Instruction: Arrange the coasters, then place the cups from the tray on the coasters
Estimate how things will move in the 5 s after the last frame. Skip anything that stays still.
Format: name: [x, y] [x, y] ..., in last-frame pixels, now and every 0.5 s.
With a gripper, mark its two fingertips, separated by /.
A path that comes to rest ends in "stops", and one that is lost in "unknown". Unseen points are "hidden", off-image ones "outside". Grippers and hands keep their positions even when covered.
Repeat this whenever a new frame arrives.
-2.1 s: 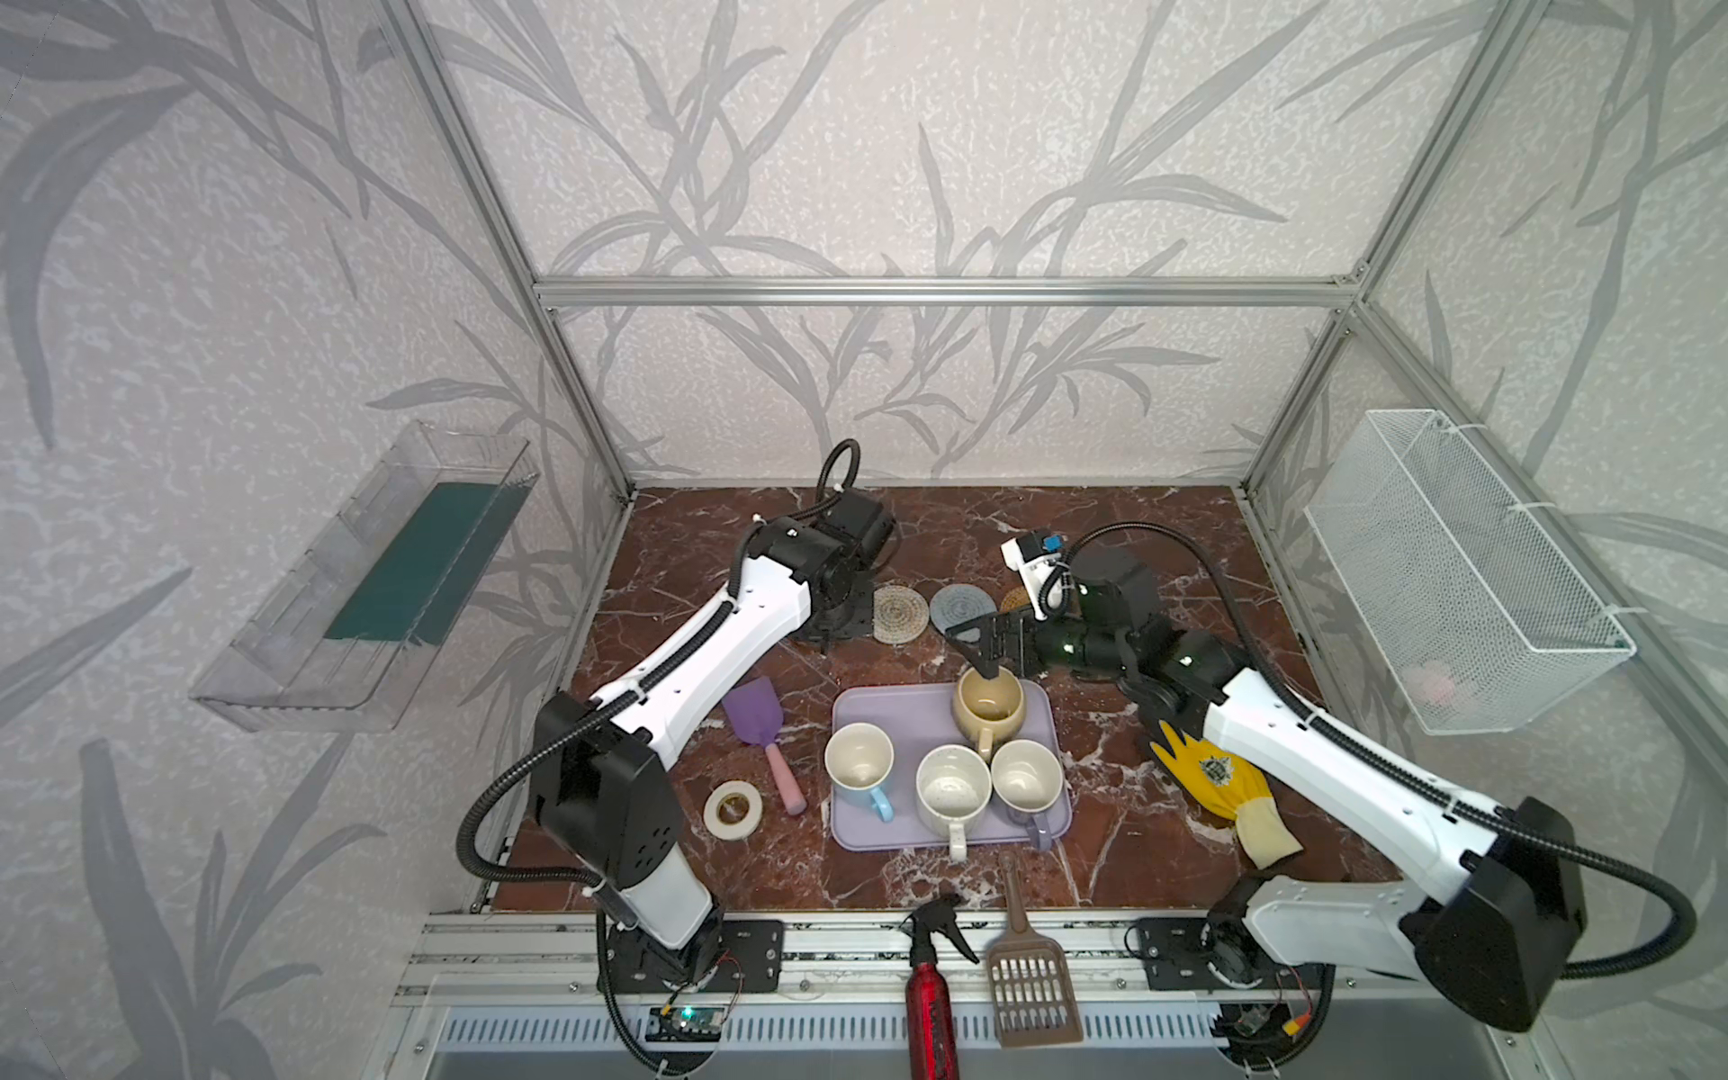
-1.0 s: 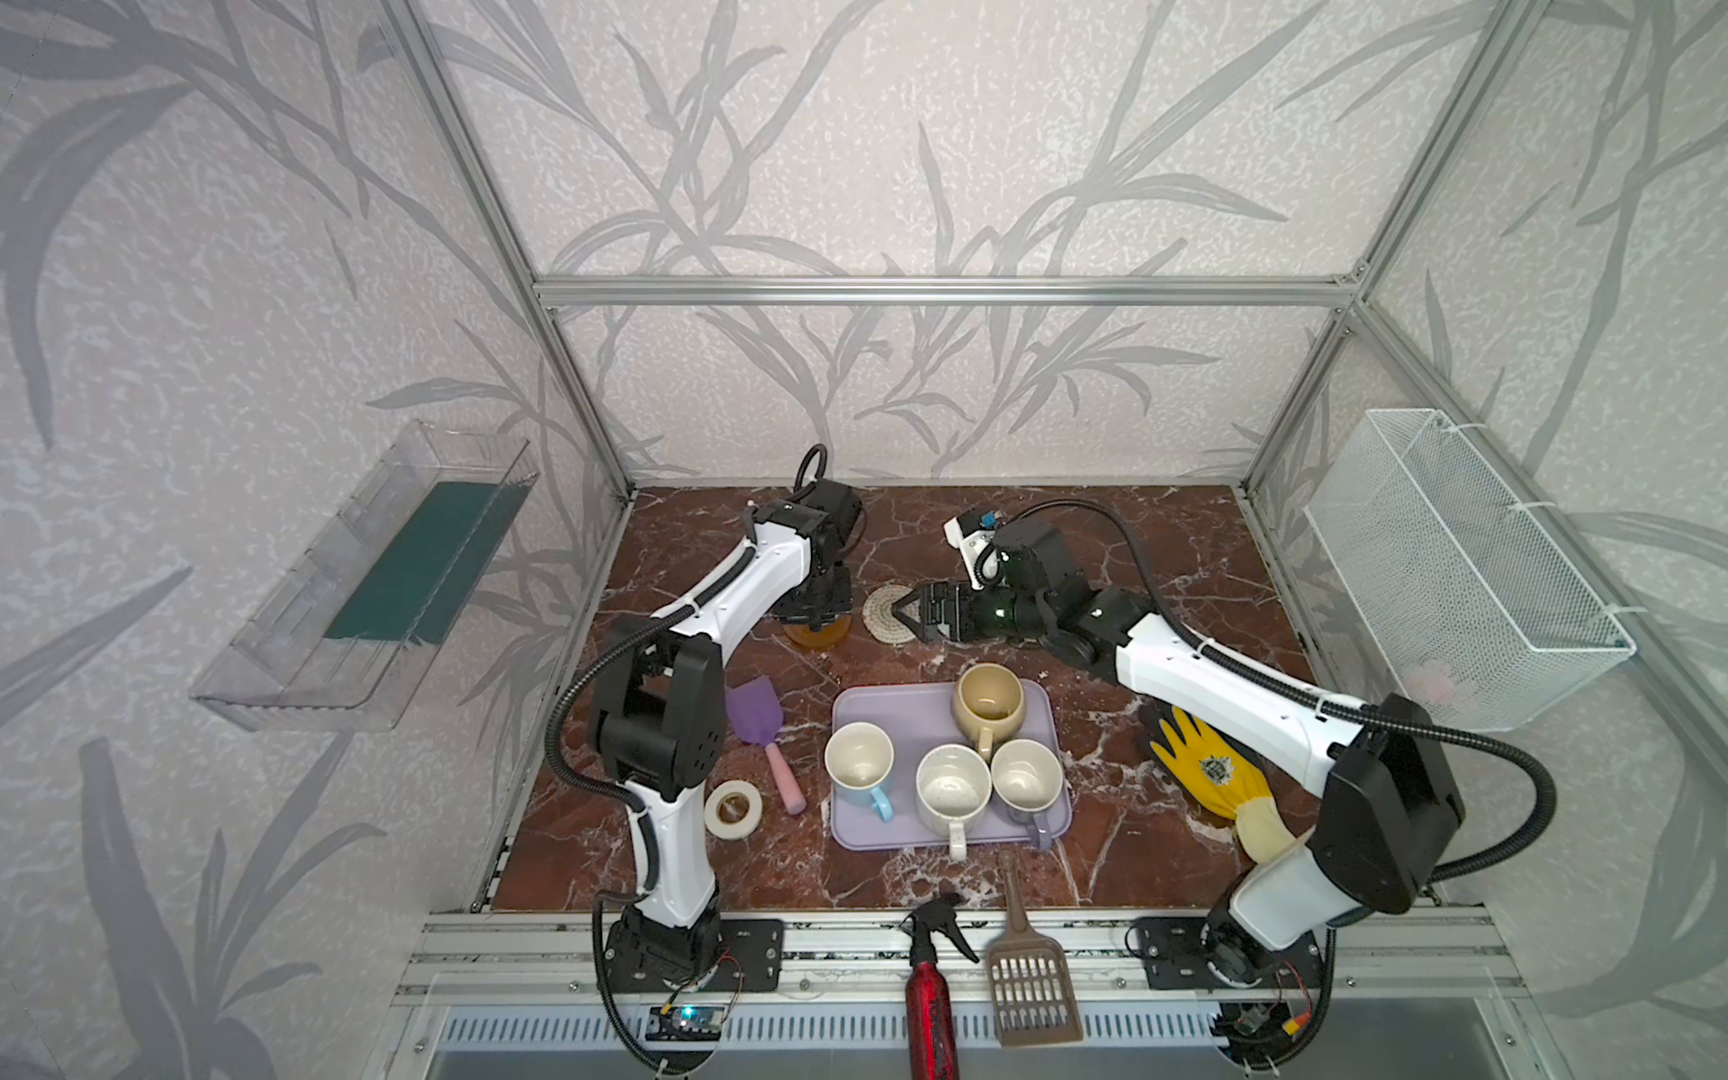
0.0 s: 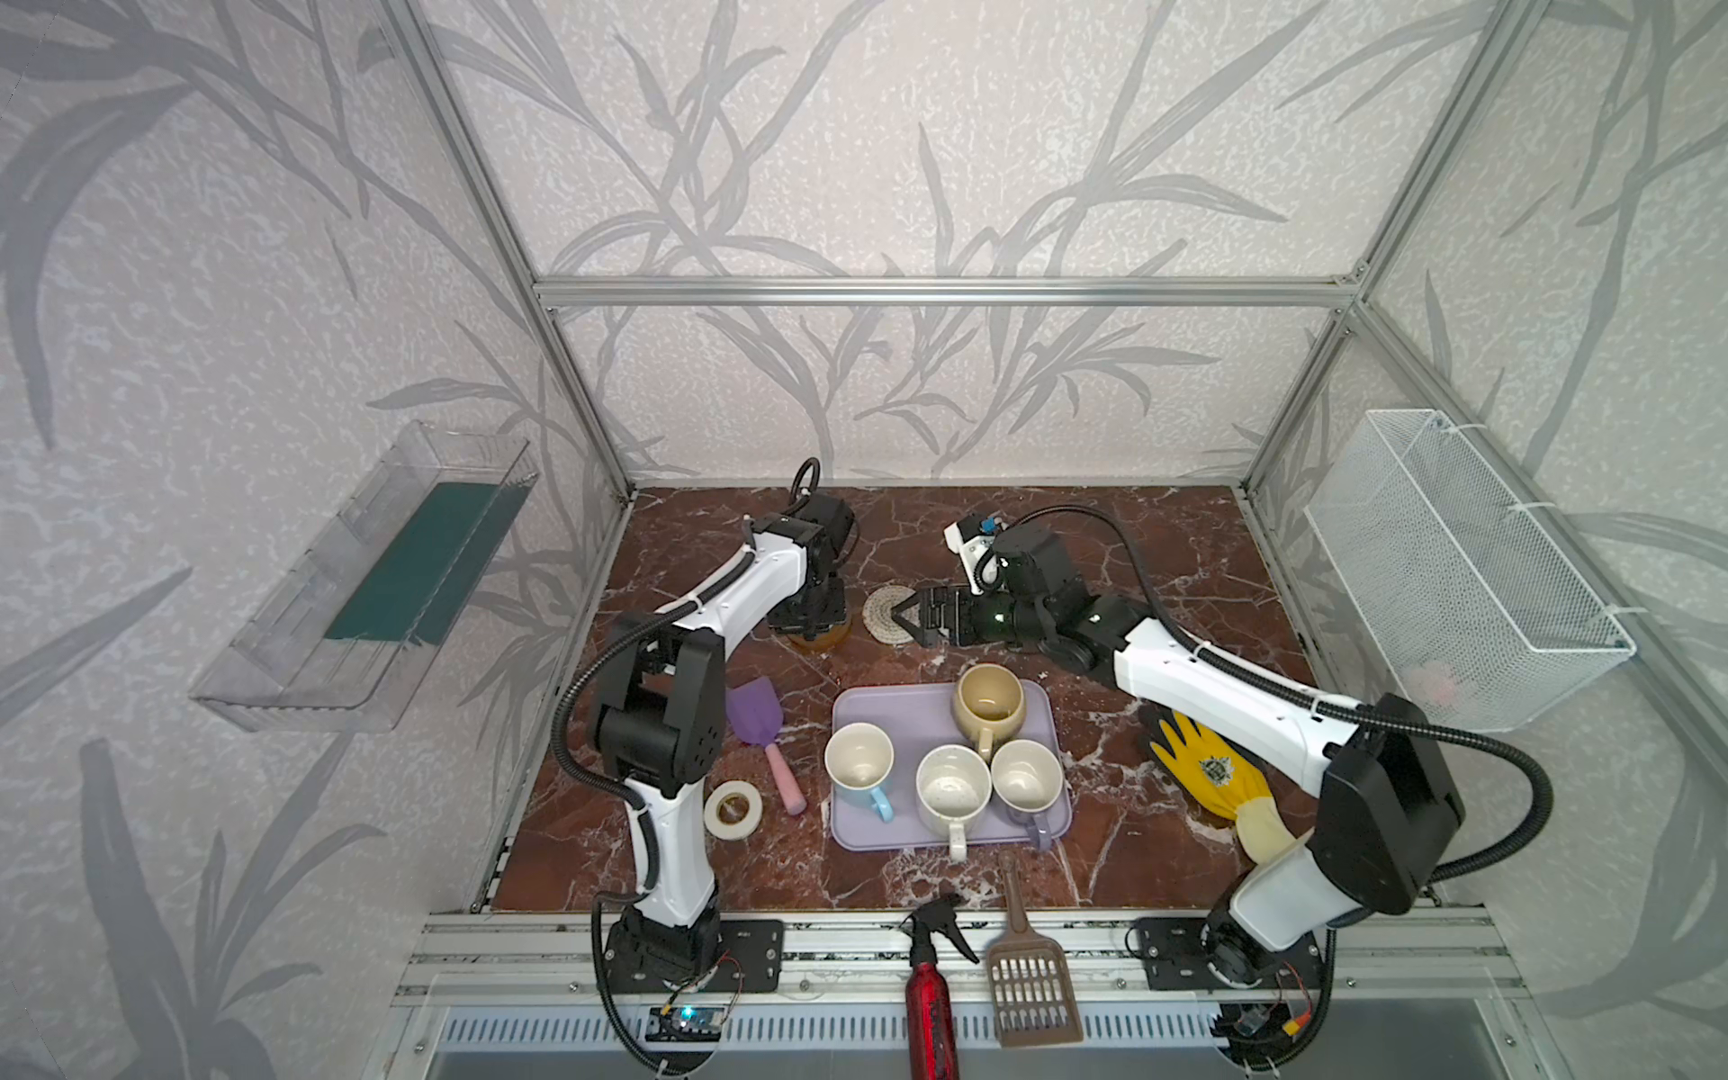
robot's left gripper: [804, 628]/[813, 628] [804, 629]/[816, 629] [799, 630]/[828, 628] [783, 625]/[849, 617] [783, 601]/[854, 584] [873, 688]/[929, 667] stops
robot's right gripper: [892, 615]/[943, 611] [891, 617]/[942, 614] [891, 619]/[943, 616] [898, 629]/[951, 625] [953, 665]/[1011, 653] [993, 729]/[1042, 720] [988, 737]/[1028, 731] [984, 737]/[1021, 731] [977, 737]/[1013, 731] stops

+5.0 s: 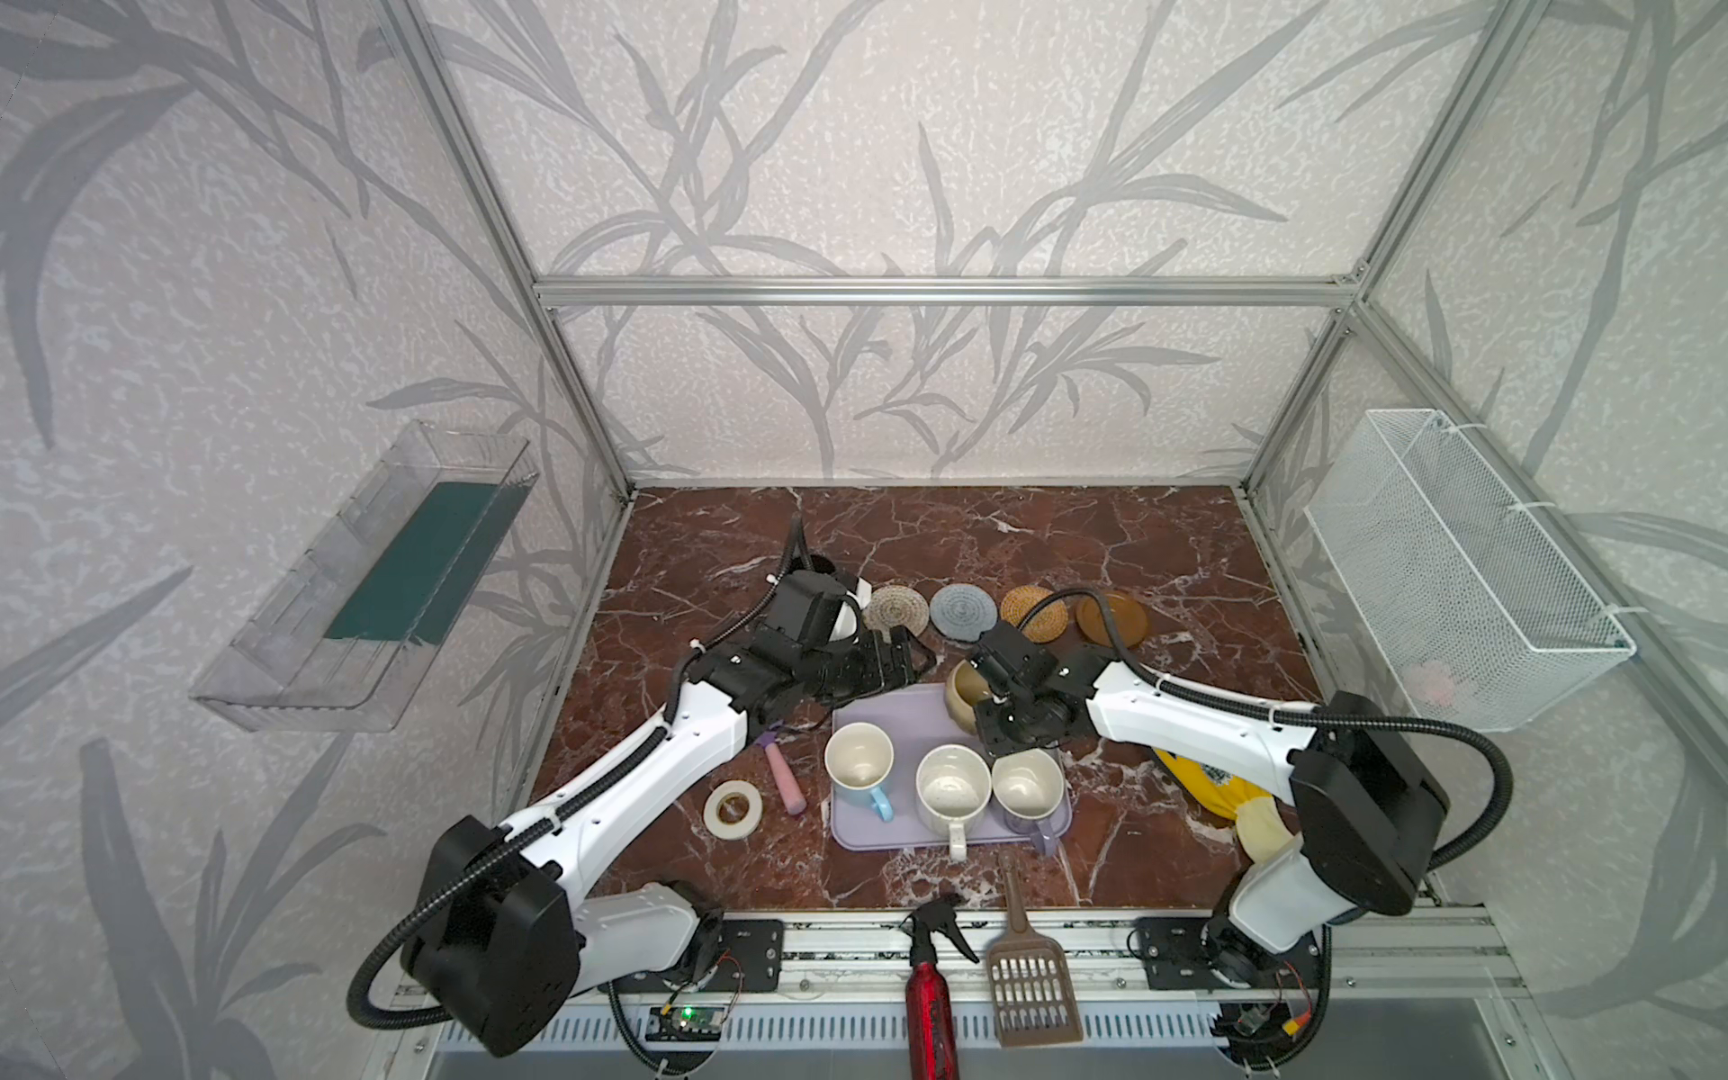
tan mug: [980, 697] [980, 696] [972, 688] [968, 682] [965, 680] [940, 645] [899, 605] stops
robot's left gripper: [883, 679]/[935, 661] [885, 679]/[937, 661] [886, 677]/[937, 658] [881, 674]/[932, 655] [875, 670]/[926, 649] [846, 652]/[898, 624] [822, 624]/[866, 587] [808, 621]/[850, 581] [795, 625]/[839, 585] [796, 630]/[839, 590] [798, 642]/[841, 602]
robot's right gripper: [986, 736]/[1007, 731] [989, 734]/[1002, 731] [987, 725]/[999, 721] [984, 708]/[996, 705] [986, 717]/[998, 713] [957, 676]/[969, 673] [917, 630]/[930, 628] [891, 603]/[903, 602] [893, 612]/[905, 610] [893, 612]/[904, 610] [887, 625]/[900, 624]

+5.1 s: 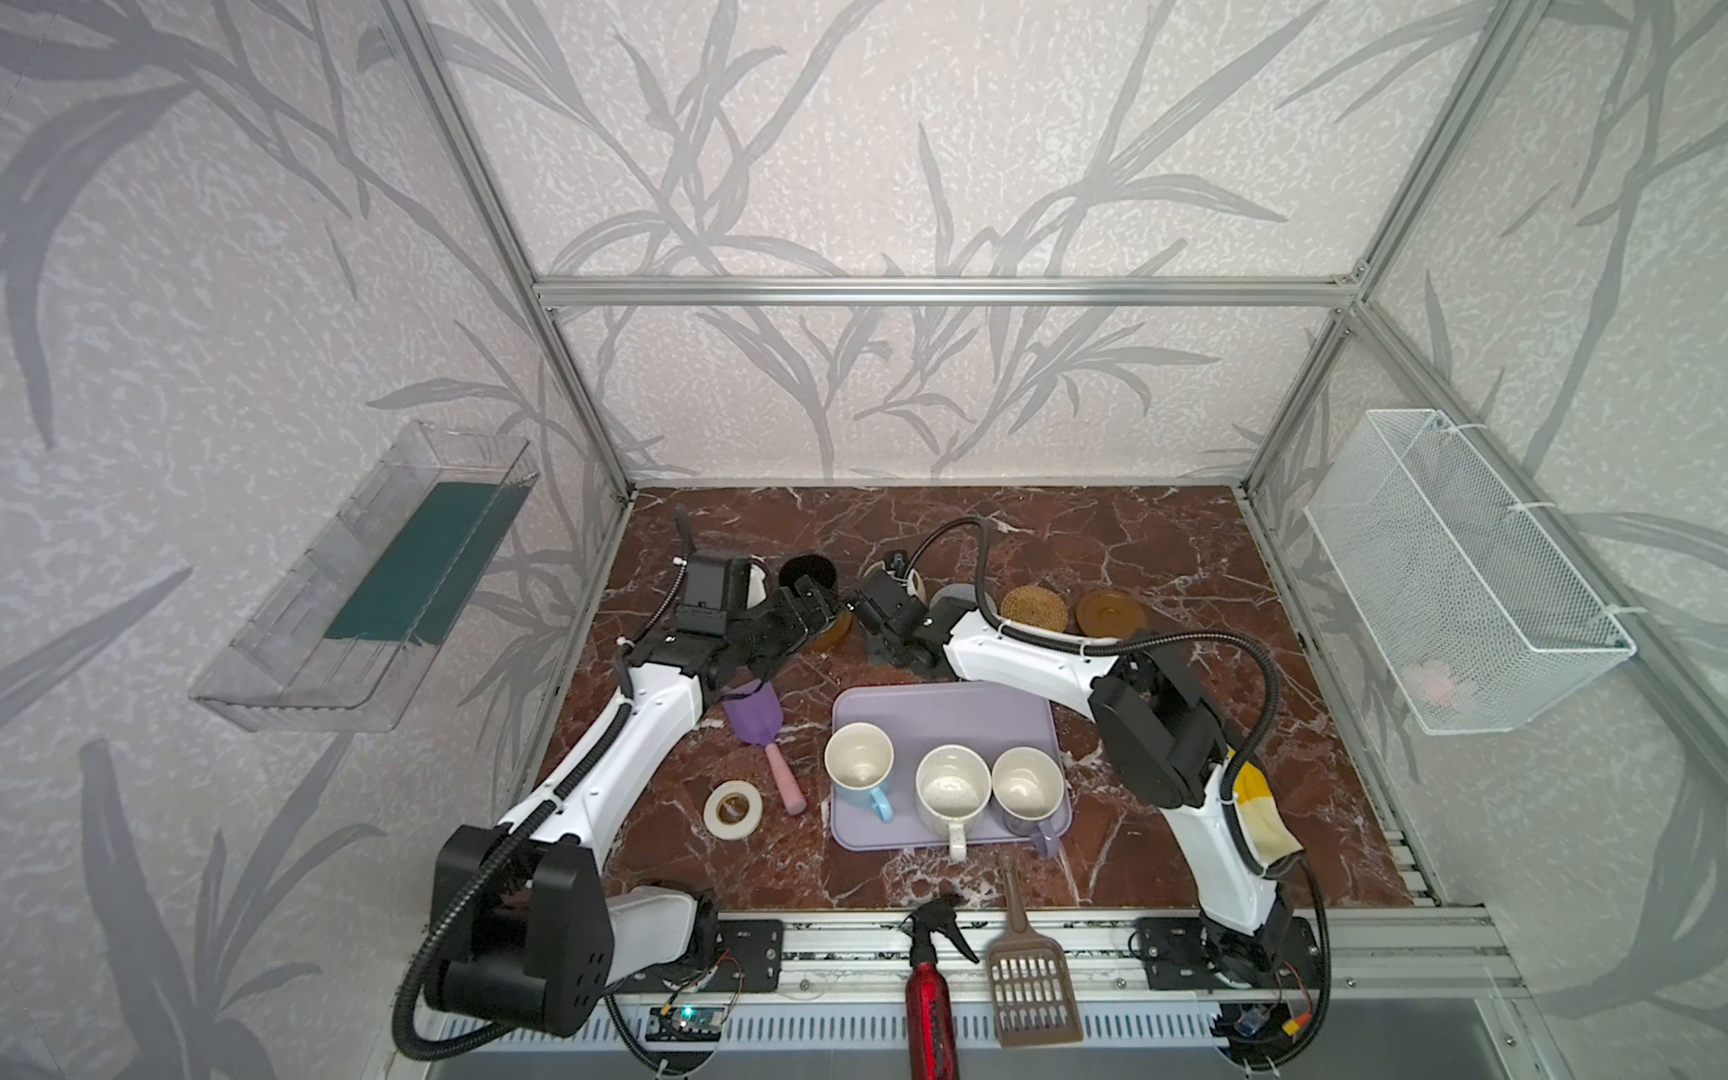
robot's left gripper: [798, 642]/[841, 602] [796, 646]/[841, 605] [793, 689]/[858, 663] [808, 756]/[883, 744] [814, 805]/[893, 797] [824, 817]/[889, 810] [851, 812]/[880, 809] [851, 812]/[870, 811] [851, 808]/[861, 808] [857, 791]/[867, 791] [860, 752]/[870, 752]
robot's right gripper: [886, 630]/[901, 629] [874, 637]/[914, 633] [896, 622]/[964, 619] [935, 668]/[999, 656] [966, 731]/[1021, 714] [967, 745]/[1021, 730] [969, 744]/[1022, 729] [969, 748]/[1023, 735] [968, 748]/[1020, 735] [951, 754]/[998, 734] [952, 732]/[999, 713]

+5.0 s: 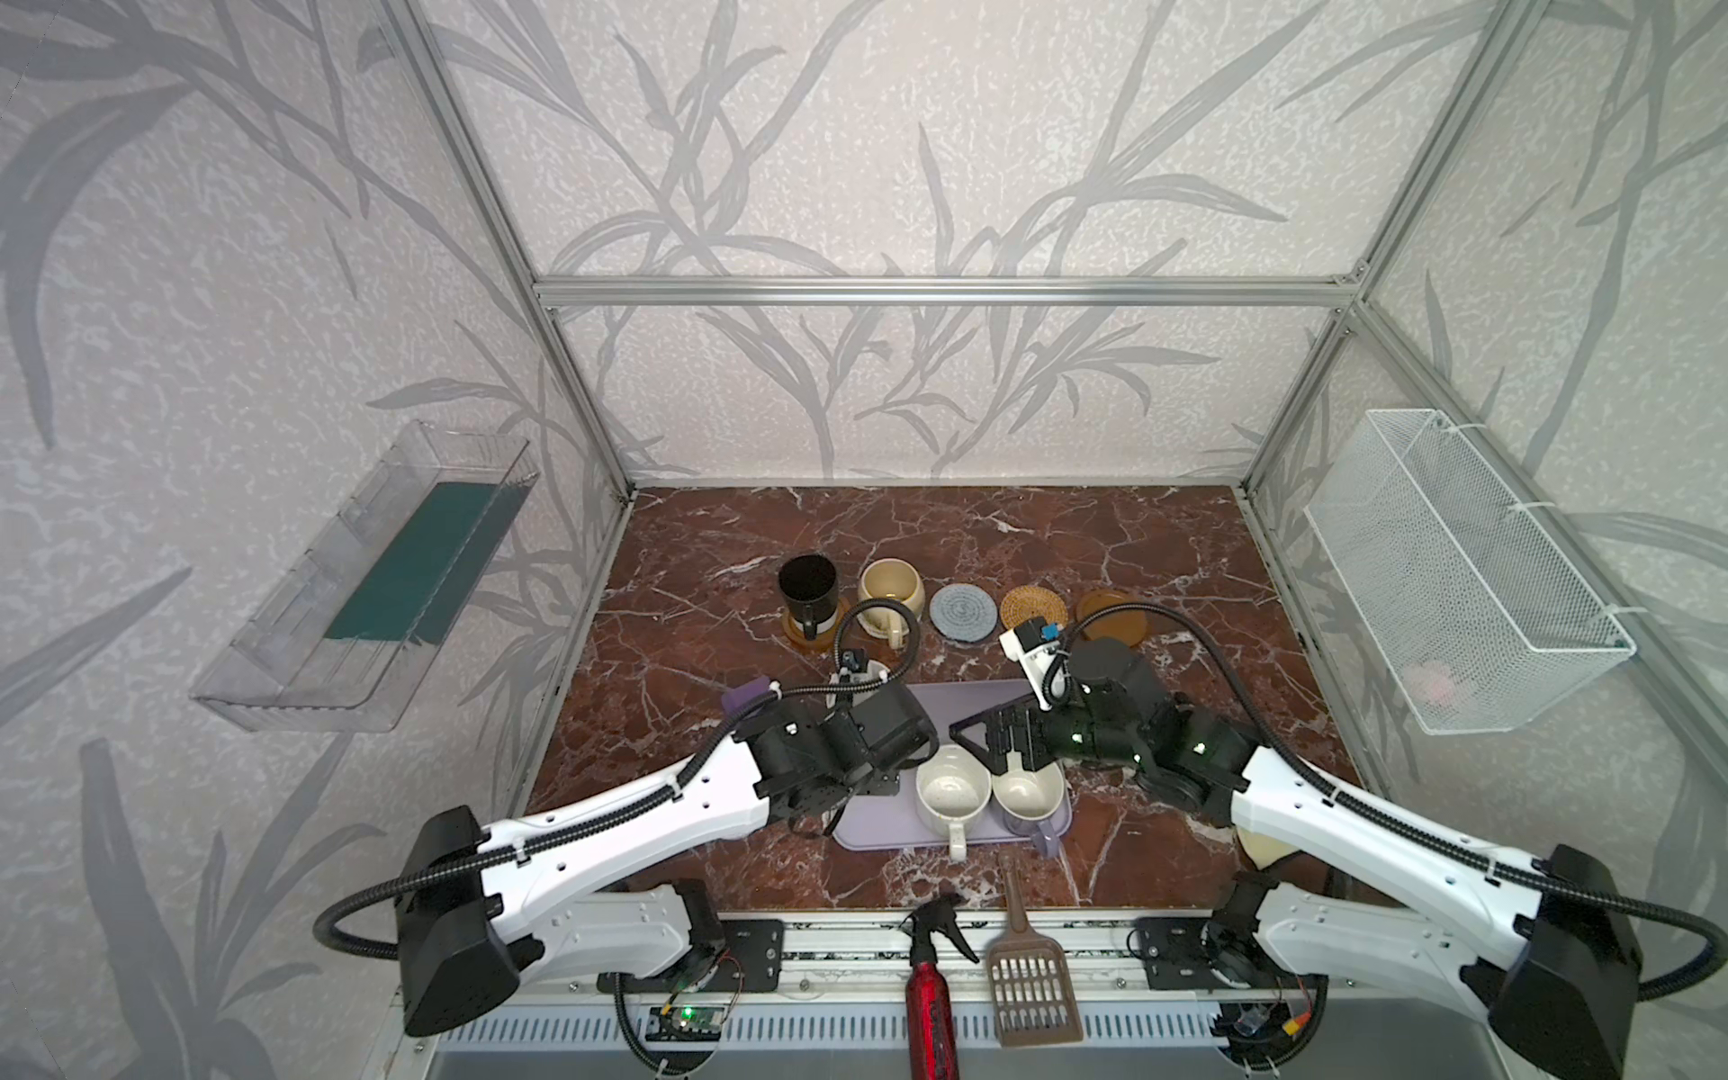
robot's left gripper: [860, 752]/[870, 752] [890, 689]/[900, 690] [947, 632]/[957, 633] [977, 607]/[986, 608] [974, 604]/[982, 605] [966, 611]/[974, 612] [963, 617]/[972, 617] [961, 617]/[975, 617] [949, 612]/[994, 611] [951, 589]/[1020, 579] [901, 621]/[968, 607]
robot's right gripper: [952, 731]/[999, 713] [978, 662]/[1029, 651] [1036, 608]/[1089, 613] [1042, 615]/[1092, 622] [1047, 626]/[1095, 643] [1034, 623]/[1077, 643] [1035, 625]/[1078, 644] [1040, 622]/[1083, 640] [1040, 626]/[1084, 644] [1046, 655]/[1093, 660] [1005, 741]/[1059, 713]

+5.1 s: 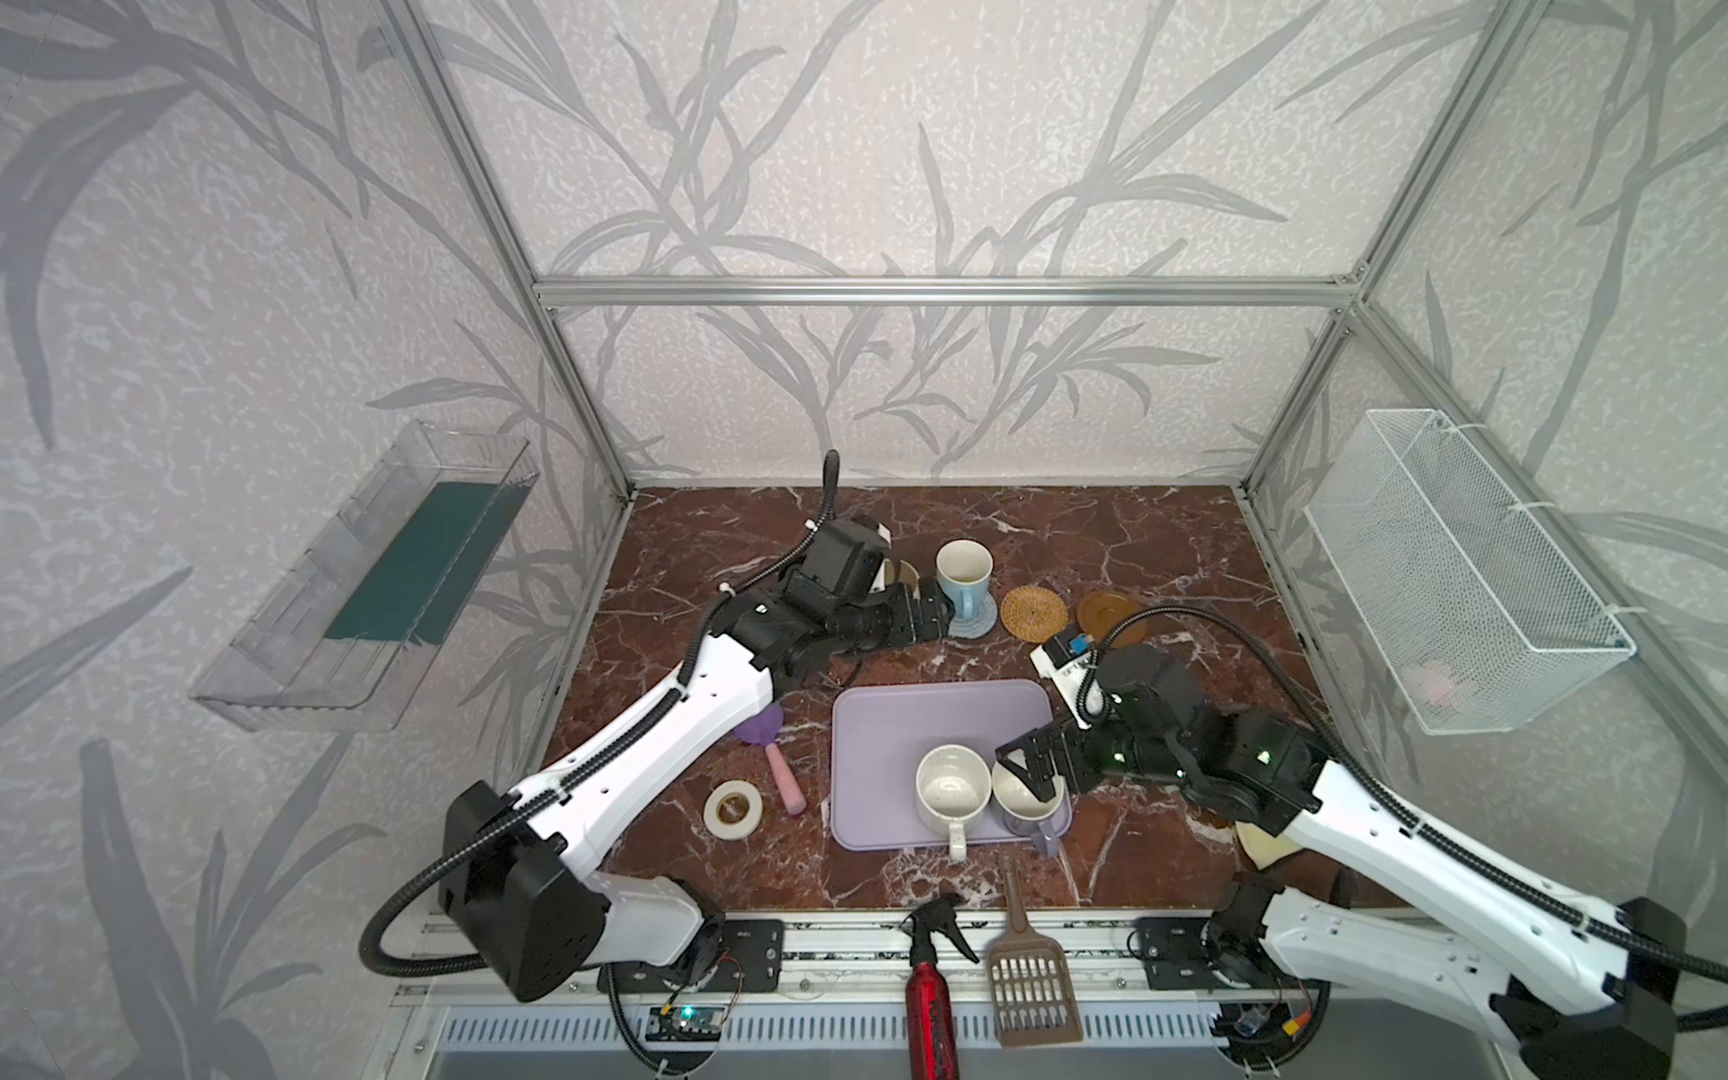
white mug: [953, 788] [953, 788] [953, 788] [948, 784] [942, 779] [935, 773] [933, 771] [930, 758] [942, 722] [987, 663] [1035, 623]
robot's left gripper: [889, 625]/[955, 611] [856, 677]/[918, 662] [851, 710]/[910, 693] [848, 731]/[906, 710] [843, 745]/[900, 722] [832, 753]/[889, 728] [832, 752]/[889, 727] [840, 737]/[894, 711] [849, 696]/[900, 671] [870, 652]/[922, 629] [927, 620]/[985, 599]
robot's right gripper: [998, 757]/[1053, 725] [963, 819]/[1015, 774] [943, 850]/[986, 814] [943, 849]/[975, 829] [943, 832]/[967, 820] [947, 819]/[963, 811] [944, 815]/[957, 808] [941, 807]/[955, 800] [950, 768]/[964, 762] [997, 705]/[1011, 701] [1053, 657]/[1067, 656]

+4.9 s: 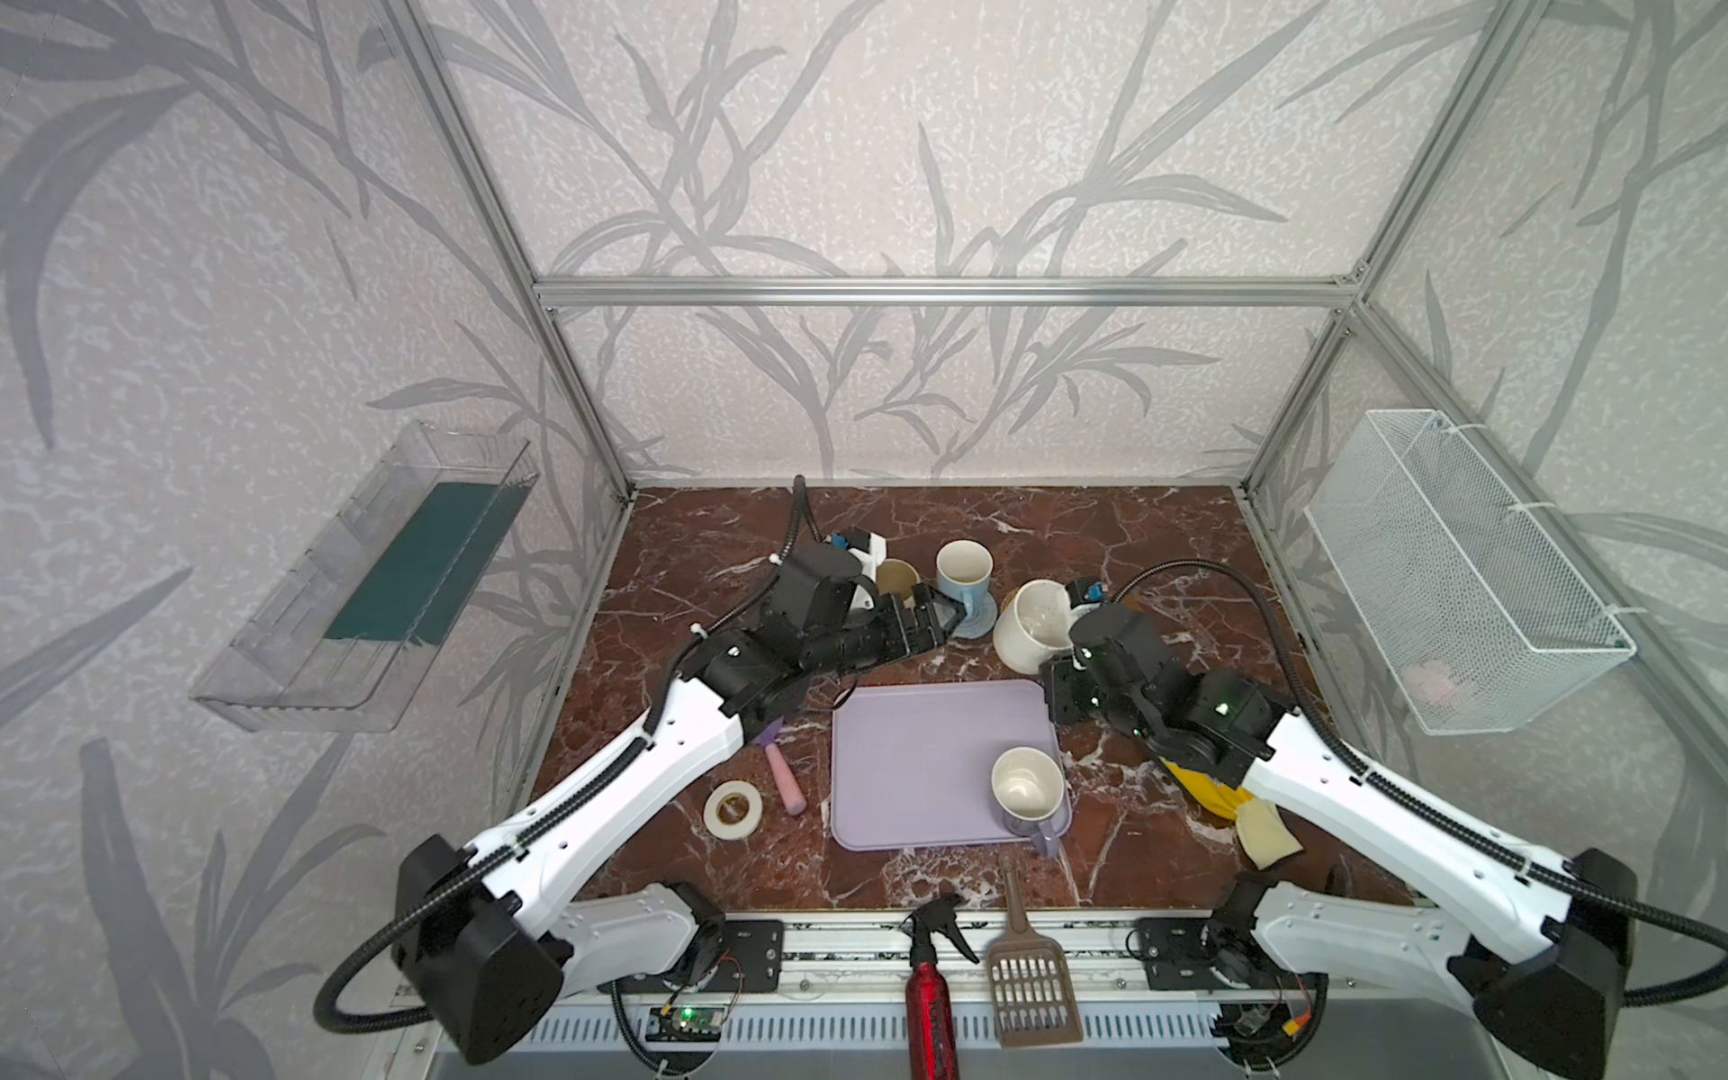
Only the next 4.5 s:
white mug: [1034, 626] [1040, 607] [1045, 588] stops
robot's left gripper: [909, 633]/[965, 612] [956, 605]/[1013, 583] [955, 595]/[1011, 571] [937, 581]/[988, 554] [937, 586]/[988, 560] [937, 588]/[987, 562] [933, 592]/[983, 565] [927, 587]/[980, 559] [939, 591]/[991, 570] [919, 675]/[972, 658]
robot's right gripper: [1042, 669]/[1057, 667] [1066, 647]/[1080, 648] [1055, 622]/[1068, 623] [1042, 609]/[1055, 610] [1039, 616]/[1052, 617] [1037, 620]/[1050, 620] [1023, 627]/[1058, 629] [1015, 614]/[1080, 617] [1040, 639]/[1105, 625] [1035, 776]/[1093, 737]

